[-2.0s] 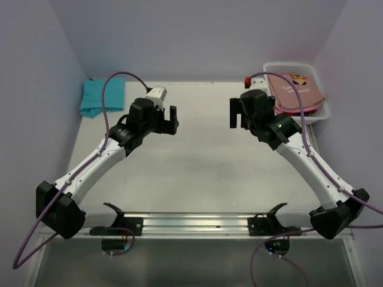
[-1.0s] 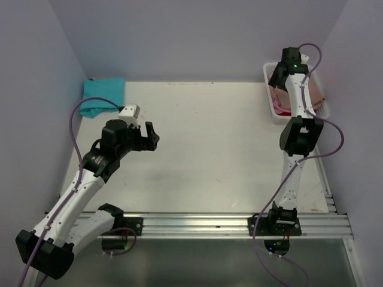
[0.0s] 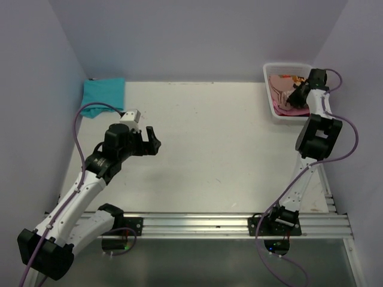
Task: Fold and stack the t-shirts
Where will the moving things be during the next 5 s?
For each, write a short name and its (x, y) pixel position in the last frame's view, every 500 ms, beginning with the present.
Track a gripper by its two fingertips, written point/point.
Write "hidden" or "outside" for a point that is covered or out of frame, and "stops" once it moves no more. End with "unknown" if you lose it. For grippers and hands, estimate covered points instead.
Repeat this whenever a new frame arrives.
dusty pink t-shirt with pixel-art print: (290, 93) (272, 85) (244, 103) (230, 153) (208, 170) (211, 175) (211, 176) (210, 174) (211, 174) (210, 175) (209, 180)
robot's left gripper: (140, 142)/(160, 142) (142, 145)/(161, 145) (141, 145)/(160, 146) (137, 148)/(156, 149) (146, 157)/(161, 162) (170, 174)/(183, 182) (192, 202)/(205, 218) (202, 195)/(219, 207) (207, 199)/(222, 207) (208, 204)/(208, 204) (197, 148)/(197, 148)
robot's right gripper: (287, 102)/(287, 102) (276, 74)/(276, 74) (242, 92)/(242, 92) (233, 148)/(233, 148) (204, 156)/(216, 155) (203, 127)/(223, 127) (219, 118)/(241, 119) (222, 119)/(244, 120) (232, 122)/(254, 125) (233, 125)/(255, 127) (230, 131)/(251, 133)

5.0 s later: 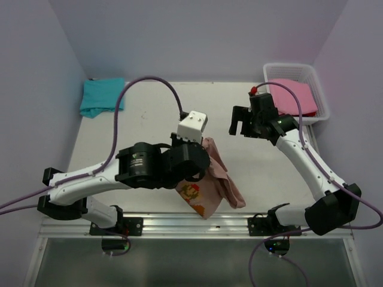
dusty pink t-shirt with pixel-art print: (210, 181) (182, 176) (178, 161) (173, 154) (169, 154) (166, 155) (166, 156) (178, 153) (215, 152) (229, 154) (230, 154)
robot's left gripper: (197, 147)/(197, 147) (169, 120)/(169, 120) (165, 110)/(165, 110) (155, 112)/(155, 112) (148, 114)/(148, 114) (144, 115)/(144, 115) (141, 116)/(141, 116) (142, 126)/(142, 126) (120, 155)/(140, 147) (158, 159)/(180, 158) (178, 137)/(196, 143)
robot's right gripper: (230, 131)/(251, 133) (223, 137)/(241, 139) (196, 166)/(210, 166) (187, 177)/(194, 176) (185, 177)/(189, 177) (185, 180)/(189, 180) (188, 180)/(188, 180) (211, 132)/(211, 132) (263, 105)/(263, 105) (267, 109)/(267, 109) (263, 112)/(263, 112)

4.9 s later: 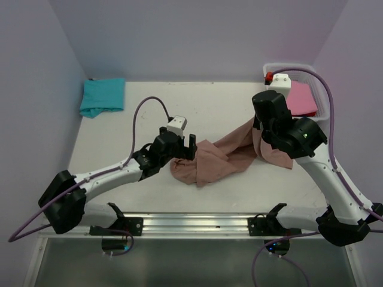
dusty pink t-shirt with pixel-art print: (230, 154) (230, 154) (230, 154) (230, 154) (230, 154) (227, 152) (211, 144) (184, 130) (193, 130) (194, 125) (186, 114)
robot's left gripper: (177, 141)/(196, 147) (192, 133)/(207, 141) (196, 139)/(208, 147) (202, 137)/(207, 141) (205, 141)/(205, 141) (195, 122)/(195, 122) (162, 85)/(162, 85) (78, 62)/(78, 62) (119, 69)/(119, 69) (146, 53)/(146, 53) (114, 51)/(114, 51)
robot's right gripper: (263, 112)/(263, 112) (263, 114)/(263, 114) (264, 115)/(264, 115) (265, 115)/(265, 115) (265, 116)/(265, 116) (265, 117)/(265, 117) (266, 115)/(266, 115) (274, 94)/(274, 94) (286, 85)/(286, 85) (259, 74)/(259, 74) (259, 62)/(259, 62)

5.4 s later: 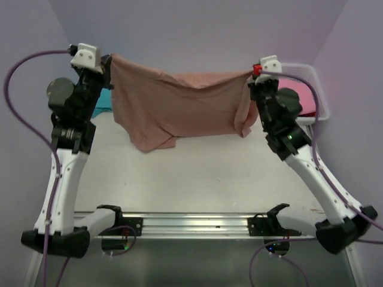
dusty pink t-shirt with pixel-art print: (178, 103) (182, 122) (188, 107) (186, 108) (184, 123) (184, 108) (178, 61) (182, 110) (190, 144) (192, 146) (193, 136)
robot's left gripper: (107, 54)/(107, 54) (59, 30)/(59, 30) (118, 45)/(118, 45) (72, 46)/(72, 46) (87, 18)/(87, 18) (128, 49)/(128, 49) (89, 24)/(89, 24) (135, 130)/(135, 130) (125, 141)/(125, 141) (124, 151)/(124, 151) (120, 130)/(120, 130)
robot's right gripper: (258, 69)/(258, 69) (289, 41)/(289, 41) (267, 47)/(267, 47) (306, 59)/(306, 59) (290, 42)/(290, 42) (247, 40)/(247, 40) (273, 42)/(273, 42) (245, 126)/(245, 126) (259, 142)/(259, 142) (265, 152)/(265, 152) (268, 128)/(268, 128)

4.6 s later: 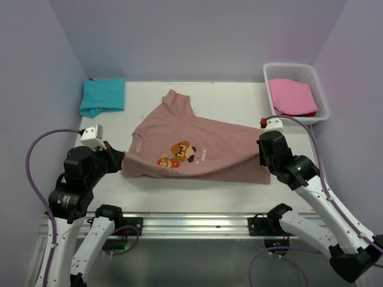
dusty pink t-shirt with pixel-art print: (193, 146) (193, 134) (197, 101) (183, 114) (183, 102) (183, 89) (173, 111) (170, 130) (175, 132) (182, 129) (183, 133)
robot's left gripper: (123, 152)/(123, 152) (123, 111)/(123, 111) (137, 46)/(137, 46) (13, 94)/(13, 94) (95, 21)/(95, 21) (127, 41)/(127, 41) (121, 72)/(121, 72) (133, 126)/(133, 126) (124, 127)/(124, 127) (100, 95)/(100, 95) (59, 89)/(59, 89)
robot's right gripper: (266, 151)/(266, 151) (267, 108)/(267, 108) (251, 58)/(251, 58) (354, 87)/(354, 87) (272, 42)/(272, 42) (247, 47)/(247, 47) (255, 85)/(255, 85) (251, 118)/(251, 118) (264, 122)/(264, 122) (269, 108)/(269, 108) (296, 90)/(296, 90)

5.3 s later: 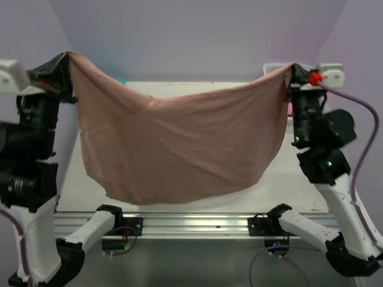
dusty pink t-shirt with pixel-art print: (180, 139) (186, 128) (190, 99) (192, 147) (191, 117) (195, 78) (187, 147) (186, 148) (187, 150) (186, 157) (189, 163)
robot's left gripper: (67, 51)/(67, 51) (128, 47)/(128, 47) (38, 87)/(38, 87) (95, 37)/(95, 37) (136, 47)/(136, 47) (105, 58)/(105, 58) (136, 142)/(136, 142) (134, 156)/(134, 156) (136, 184)/(136, 184) (139, 195)/(139, 195) (126, 175)/(144, 169)
robot's right gripper: (293, 63)/(293, 63) (261, 59)/(261, 59) (340, 92)/(340, 92) (283, 62)/(283, 62) (252, 47)/(252, 47) (294, 67)/(294, 67) (259, 127)/(259, 127) (259, 149)/(259, 149) (251, 178)/(251, 178) (247, 191)/(248, 191) (240, 180)/(259, 181)

